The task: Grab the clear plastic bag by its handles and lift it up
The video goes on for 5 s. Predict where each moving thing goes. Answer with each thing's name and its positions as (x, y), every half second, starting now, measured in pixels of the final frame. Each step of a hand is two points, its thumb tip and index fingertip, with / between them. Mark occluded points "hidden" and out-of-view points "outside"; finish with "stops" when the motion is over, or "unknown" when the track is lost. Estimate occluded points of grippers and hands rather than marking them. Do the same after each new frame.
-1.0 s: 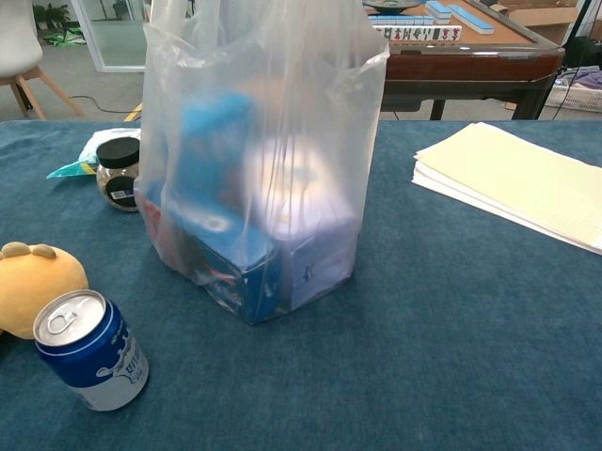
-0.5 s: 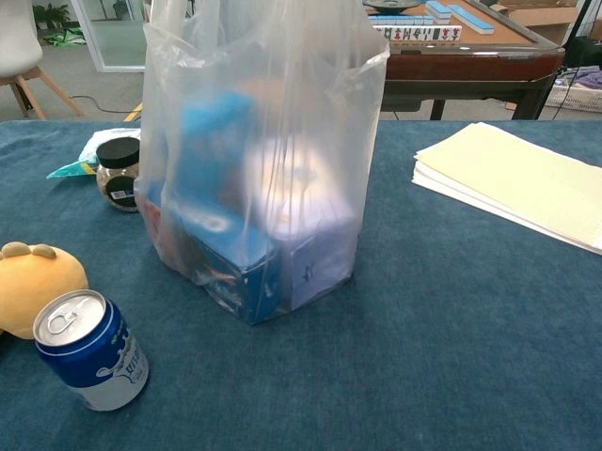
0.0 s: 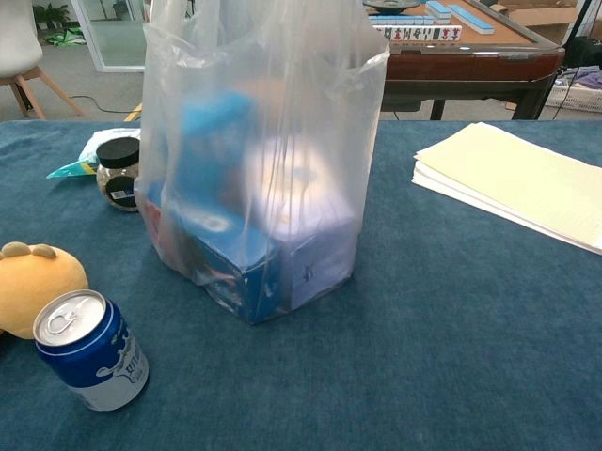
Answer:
clear plastic bag with boxes inside: (260, 155) (260, 155) (260, 155) (261, 156) (264, 160) (267, 164) (271, 171) (272, 172) (273, 177) (272, 182) (277, 158)
black five-fingered robot hand: outside outside outside (234, 23)/(253, 3) (286, 50)/(322, 9) (331, 51)/(352, 18) (379, 27)/(375, 5) (325, 28)/(346, 4) outside outside outside

